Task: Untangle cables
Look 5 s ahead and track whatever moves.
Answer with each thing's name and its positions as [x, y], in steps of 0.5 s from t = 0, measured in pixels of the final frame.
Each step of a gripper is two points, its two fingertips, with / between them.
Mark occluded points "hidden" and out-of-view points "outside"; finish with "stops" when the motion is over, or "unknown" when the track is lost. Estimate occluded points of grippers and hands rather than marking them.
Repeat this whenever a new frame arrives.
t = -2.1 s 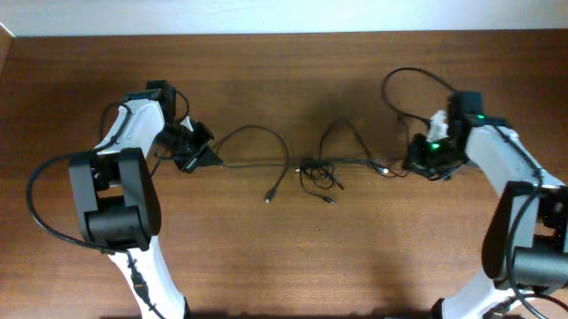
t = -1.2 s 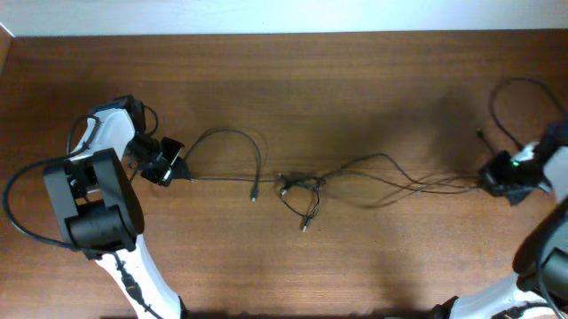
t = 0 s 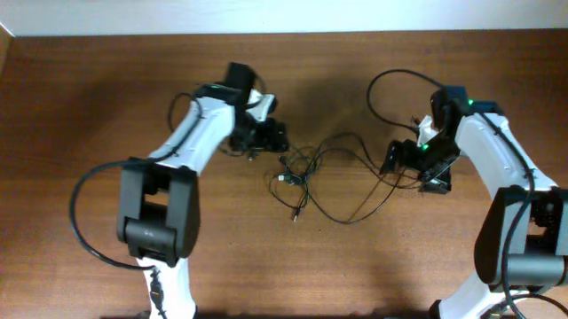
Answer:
thin black cable: [358, 180] [358, 180] [358, 180] [358, 180] [357, 180] [347, 177] [322, 164] [354, 157] [373, 165] [377, 174] [377, 175]
long black cable: [342, 169] [342, 169] [342, 169] [342, 169] [341, 169] [331, 165] [295, 147] [285, 140] [292, 138] [296, 143] [297, 144]
short thick black cable: [247, 149] [247, 149] [247, 149] [247, 149] [247, 149] [242, 146] [215, 139] [204, 136] [203, 132] [214, 134] [217, 135]
robot's left gripper: [259, 147]/[289, 148] [290, 147]/[305, 154] [282, 156]/[299, 169] [288, 156]/[305, 168] [296, 158]/[311, 169] [302, 161]/[302, 161] [235, 148]/[235, 148] [231, 149]/[231, 149] [243, 137]/[243, 137] [262, 136]/[265, 135] [244, 146]/[266, 141]
robot's right gripper: [380, 174]/[417, 191] [377, 180]/[413, 197] [377, 180]/[413, 197] [382, 187]/[407, 199] [360, 192]/[380, 200] [365, 196]/[365, 196] [374, 156]/[374, 156] [456, 165]/[456, 165] [510, 189]/[510, 189] [472, 201]/[491, 223] [421, 154]/[461, 174]

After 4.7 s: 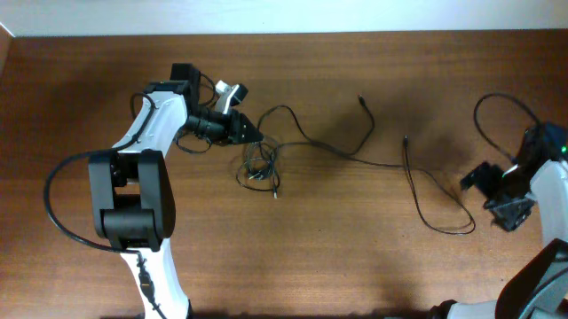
thin black cable: [377, 175] [377, 175] [375, 176] [374, 176] [374, 175] [362, 175] [356, 175] stops
long black cable: [297, 144] [297, 144] [297, 144] [297, 143] [299, 136] [292, 141] [289, 144] [291, 144] [288, 146] [279, 150] [277, 151]
short thick black cable: [217, 135] [217, 135] [219, 135] [222, 131] [224, 128] [223, 128] [226, 129] [233, 130] [232, 130] [229, 129] [226, 123]
robot's left gripper: [256, 138]/[262, 137] [249, 147]/[275, 142] [252, 155]/[272, 146] [265, 145]/[277, 138] [279, 137]/[279, 137] [242, 137]/[242, 137] [278, 144]/[278, 144] [280, 143]/[280, 143] [254, 144]/[254, 144] [232, 146]/[262, 144] [229, 147]/[229, 146]
robot's right gripper: [463, 189]/[492, 219] [384, 159]/[425, 171] [322, 145]/[350, 157] [319, 145]/[348, 156] [321, 144]/[351, 155] [339, 156]/[361, 163] [299, 140]/[316, 152] [293, 134]/[300, 141] [339, 157]/[339, 157] [336, 160]/[350, 167] [303, 161]/[317, 164]

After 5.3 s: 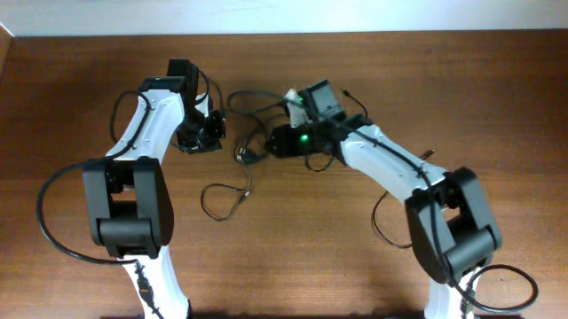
thin black cable: [357, 175] [357, 175] [357, 175] [357, 175] [355, 177] [355, 177] [356, 189] [359, 218] [359, 224] [361, 229] [361, 231]
robot's left gripper: [219, 148]/[222, 147] [223, 152]/[229, 149] [236, 157]/[238, 155] [237, 155]/[237, 155] [236, 155]/[238, 154] [233, 154]/[235, 153] [233, 154]/[236, 152] [233, 155]/[237, 152] [233, 155]/[237, 152] [231, 156]/[239, 151] [258, 142]/[266, 135]
robot's right gripper: [267, 145]/[280, 144] [263, 141]/[271, 140] [261, 146]/[276, 144] [259, 150]/[259, 150] [268, 157]/[273, 157] [282, 145]/[301, 146] [284, 143]/[296, 143] [326, 203]/[342, 201] [294, 181]/[308, 170] [319, 186]/[319, 185] [300, 184]/[300, 184]

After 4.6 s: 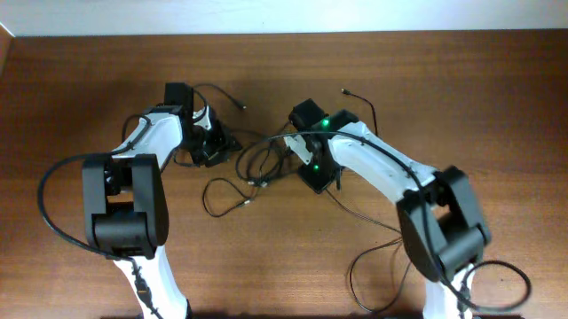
thin black cable: [361, 230] [360, 231] [360, 233] [359, 233] [359, 232] [359, 231] [346, 211] [341, 202] [339, 207] [336, 213] [333, 215]
long black cable: [280, 152] [280, 152] [279, 152] [278, 151] [275, 151] [271, 151] [267, 150] [266, 149] [267, 149] [272, 148] [286, 143]
robot's left gripper: [230, 157]/[242, 148] [257, 145]/[264, 140] [264, 152]/[281, 149] [264, 159]/[280, 155] [268, 160]/[283, 156] [239, 150]/[239, 150] [214, 154]/[217, 151] [236, 145]/[236, 145] [236, 144]/[236, 144] [228, 150]/[244, 138] [234, 145]/[238, 143]
robot's right gripper: [318, 183]/[318, 183] [299, 184]/[300, 184] [299, 184]/[299, 184] [299, 184]/[299, 184] [299, 183]/[299, 183] [315, 181]/[315, 181] [326, 123]/[327, 123] [286, 151]/[303, 131] [260, 162]/[264, 157] [261, 145]/[261, 145] [279, 137]/[279, 136]

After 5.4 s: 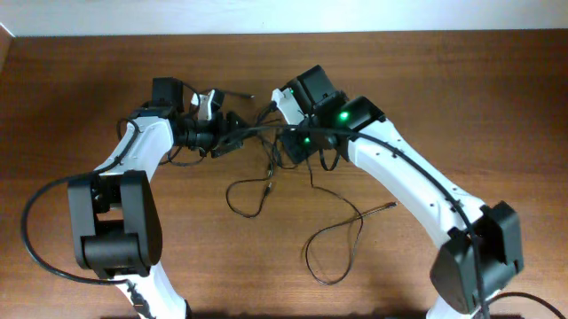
thin black cable: [333, 215] [330, 215] [326, 202] [328, 195] [342, 219] [342, 230] [341, 230] [336, 227] hidden hidden hidden
robot's left gripper: [243, 142]/[257, 132] [249, 138]/[251, 136] [248, 137]/[248, 137] [239, 143]/[240, 142] stops
robot's right gripper: [287, 142]/[287, 142] [267, 140]/[267, 140] [274, 104]/[274, 104] [304, 103]/[304, 103] [354, 172]/[354, 172] [305, 218]/[322, 208] [280, 241]/[302, 229] [279, 238]/[289, 234] [314, 167]/[314, 167] outside [562, 162]/[566, 165]

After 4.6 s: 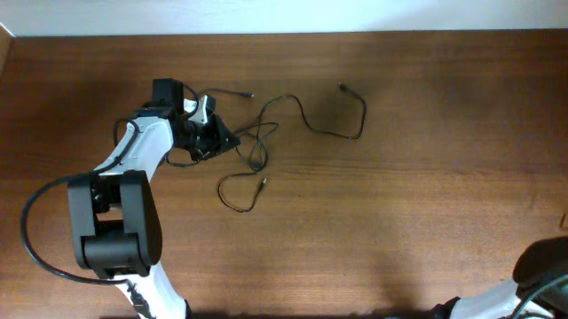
short thick black cable: [233, 125] [233, 125] [233, 125] [233, 125] [233, 125] [234, 125] [239, 127] [248, 133] [248, 138] [241, 143] [236, 137]
robot's left gripper: [236, 144]/[239, 142] [236, 144]/[240, 142] [238, 143]/[238, 143] [238, 143]/[238, 143] [238, 143]/[238, 143] [239, 143]/[239, 143] [257, 136]/[257, 136] [229, 144]/[229, 144] stops
robot's right gripper: outside [556, 158]/[560, 161] [464, 140]/[495, 157] [328, 175]/[358, 180] [262, 143]/[280, 149] [262, 130]/[272, 135] [270, 147]/[270, 148] [312, 164]/[312, 164] [311, 169]/[311, 169] [294, 203]/[304, 201] [265, 188]/[292, 182]

